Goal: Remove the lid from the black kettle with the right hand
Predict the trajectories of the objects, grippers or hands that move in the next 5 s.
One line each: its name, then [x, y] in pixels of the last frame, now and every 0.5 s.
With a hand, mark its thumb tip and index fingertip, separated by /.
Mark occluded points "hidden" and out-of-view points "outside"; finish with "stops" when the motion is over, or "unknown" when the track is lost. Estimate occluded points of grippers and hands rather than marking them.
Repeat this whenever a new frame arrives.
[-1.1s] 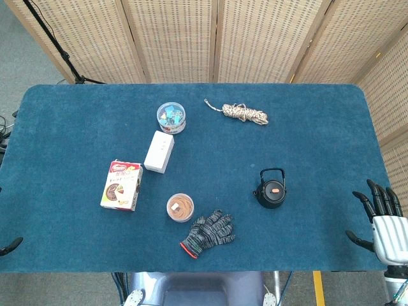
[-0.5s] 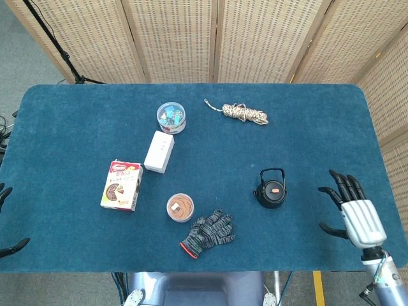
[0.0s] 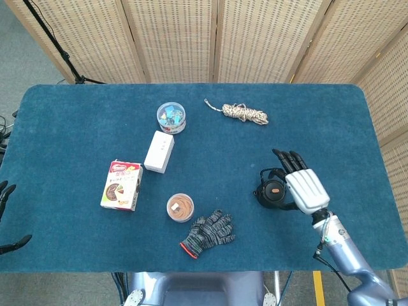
black kettle lid with orange knob: [274, 191] [274, 191] [274, 191] [274, 191] [274, 191] [275, 190] [275, 189] [277, 195] [279, 209] [271, 222] [270, 222]
right robot hand: [275, 205]/[269, 177] [269, 199]/[264, 182] [271, 197]/[267, 184] [274, 195]/[272, 186] [276, 194]/[274, 187] [276, 194]/[275, 186] [277, 193]/[275, 185] [278, 199]/[276, 191] [280, 213]/[277, 205] [272, 225]/[269, 217] [272, 226]/[268, 218]

